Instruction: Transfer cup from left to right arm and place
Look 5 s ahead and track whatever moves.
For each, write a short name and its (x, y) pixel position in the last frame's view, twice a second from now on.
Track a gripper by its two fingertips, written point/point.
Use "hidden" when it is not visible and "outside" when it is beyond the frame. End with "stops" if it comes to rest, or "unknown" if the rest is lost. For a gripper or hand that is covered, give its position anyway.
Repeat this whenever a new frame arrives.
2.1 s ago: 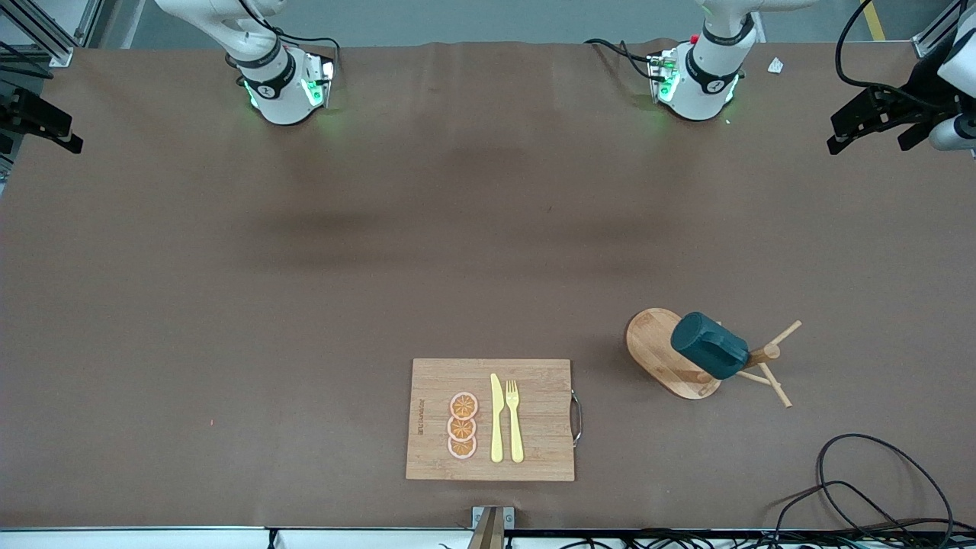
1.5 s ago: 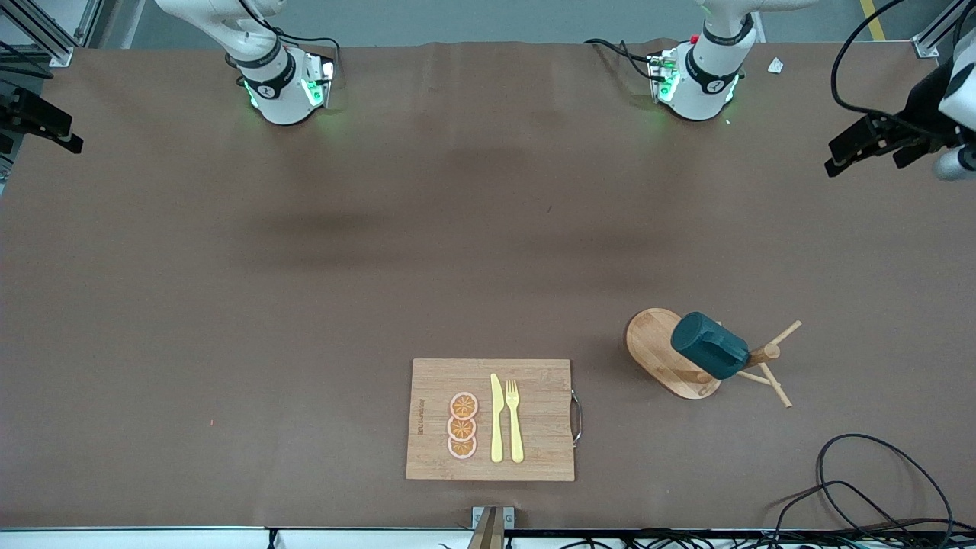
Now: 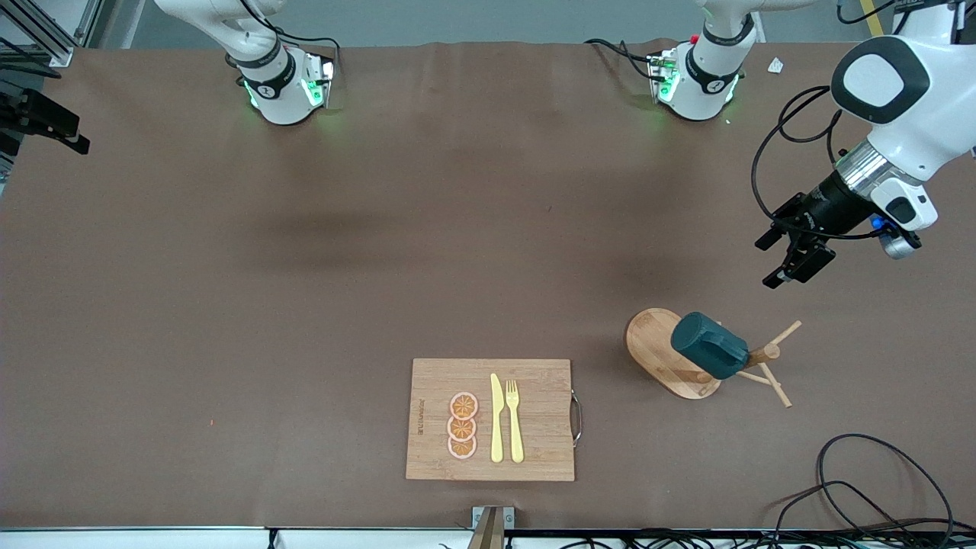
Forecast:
robot's left gripper: (768, 285)/(760, 250) (751, 302)/(735, 270) (738, 308)/(722, 278) (735, 314)/(715, 287) (736, 329)/(714, 302) (733, 334)/(710, 310) (728, 340)/(705, 317) (723, 342)/(699, 319) (721, 347)/(696, 325) (717, 354)/(692, 333) (713, 358)/(691, 340)

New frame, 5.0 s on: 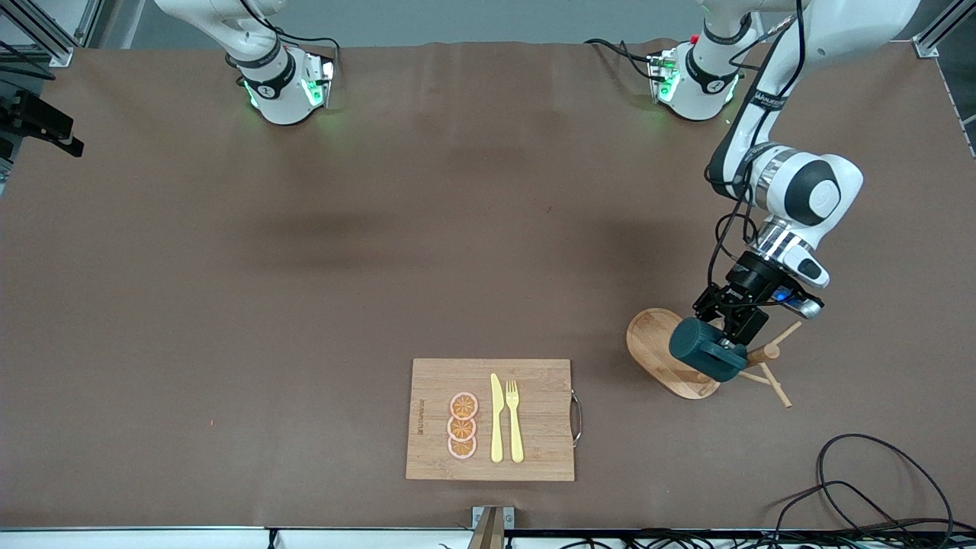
dark teal mug: (708, 349) (699, 346) (659, 326) (591, 309) (532, 319) (506, 335) (500, 343) (496, 345) (476, 329) (455, 309) (445, 292)
robot's left gripper: (713, 358)/(691, 340) (703, 356)/(683, 337) (664, 336)/(652, 318) (581, 311)/(581, 295) (519, 323)/(533, 312) (490, 337)/(512, 331) (477, 336)/(503, 338) (476, 337)/(508, 339) (454, 318)/(492, 320) (431, 297)/(469, 298) (423, 285)/(462, 287)
robot's right gripper: (13, 151)/(79, 151) (13, 151)/(79, 151) (10, 151)/(76, 151) (9, 151)/(75, 151) (0, 149)/(67, 149) (9, 166)/(74, 167) (32, 209)/(92, 211) (29, 218)/(88, 222) stops

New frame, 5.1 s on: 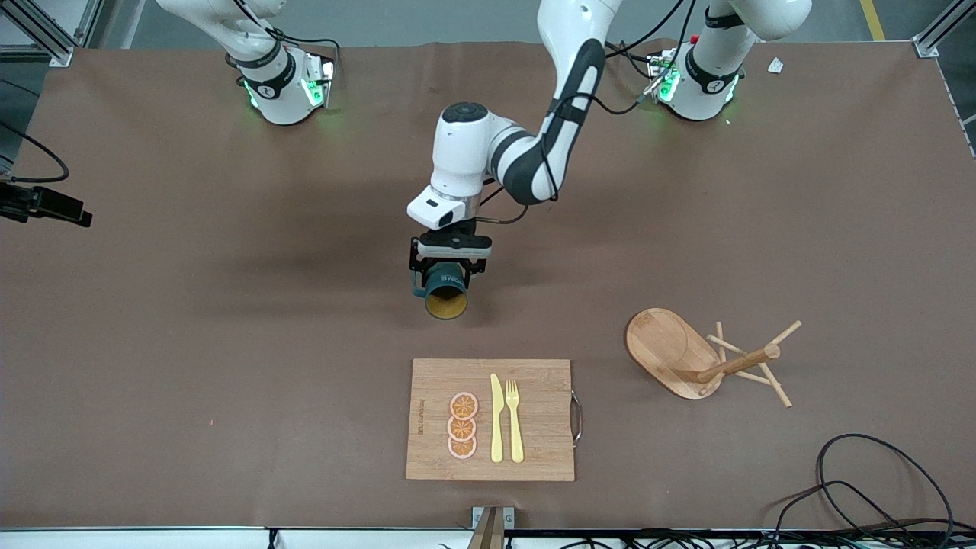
dark teal mug: (444, 290) (438, 273) (440, 268) (442, 257) (441, 247) stops
robot's left gripper: (423, 284)/(462, 286) (419, 268)/(455, 269) (428, 271)/(463, 269) (428, 260)/(462, 258) (427, 252)/(463, 249) (414, 227)/(452, 223) (401, 184)/(440, 176) (423, 165)/(468, 149) (524, 171)/(578, 152) (656, 186)/(716, 165) (749, 194)/(815, 180)
robot's right gripper: (29, 216)/(87, 221) (27, 215)/(85, 220) (33, 219)/(90, 224) (29, 219)/(86, 224) (29, 219)/(86, 224) (30, 219)/(87, 224) (57, 226)/(112, 236) (151, 252)/(198, 267) (226, 253)/(268, 274) (311, 241)/(345, 267) (372, 233)/(398, 262)

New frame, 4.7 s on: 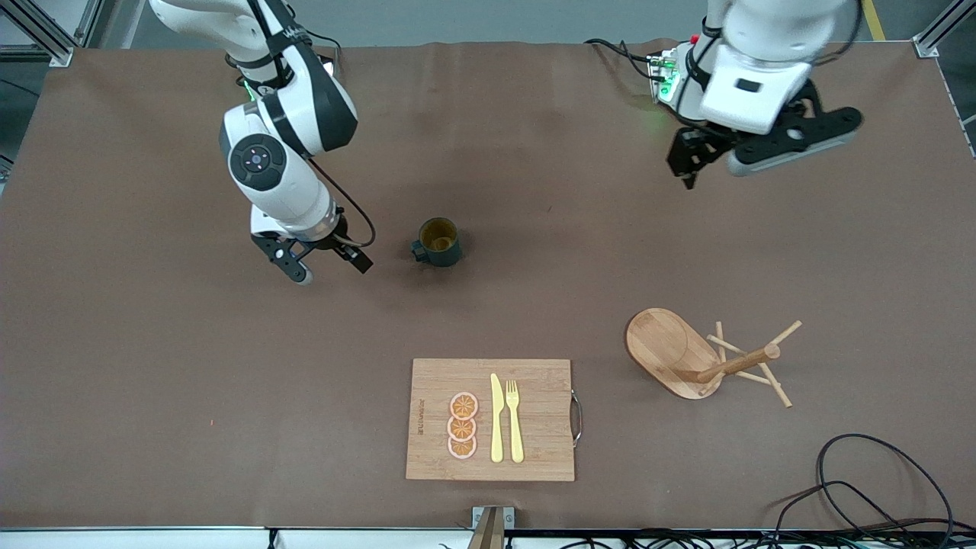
dark teal mug: (439, 242) (439, 242) (439, 242) (439, 242) (439, 242) (432, 241) (354, 257) (275, 274) (217, 287) (211, 287) (207, 287)
robot's left gripper: (688, 185)/(751, 165) (767, 196)/(834, 183) (785, 204)/(849, 195) (806, 210)/(872, 203) (813, 205)/(880, 201) (800, 191)/(865, 187) (805, 183)/(869, 176) stops
robot's right gripper: (332, 237)/(363, 265) (388, 228)/(413, 257) (409, 215)/(436, 242) (413, 209)/(438, 237) (424, 219)/(431, 227) (425, 224)/(427, 226) (350, 248)/(350, 250) (241, 265)/(242, 267) (211, 268)/(211, 270) (198, 270)/(198, 272) (204, 253)/(210, 277)

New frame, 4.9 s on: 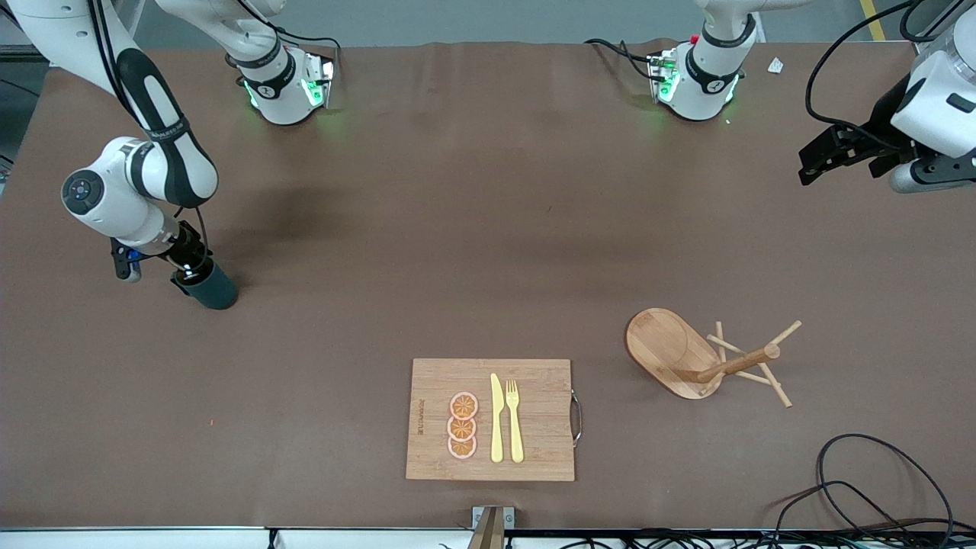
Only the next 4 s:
robot's right gripper: (207, 256)/(211, 275) (187, 245)/(199, 280) (141, 241)/(170, 274) (78, 257)/(129, 266) (34, 241)/(95, 246) (26, 231)/(87, 236) (20, 232)/(81, 237) (21, 213)/(80, 222) (21, 194)/(84, 202)

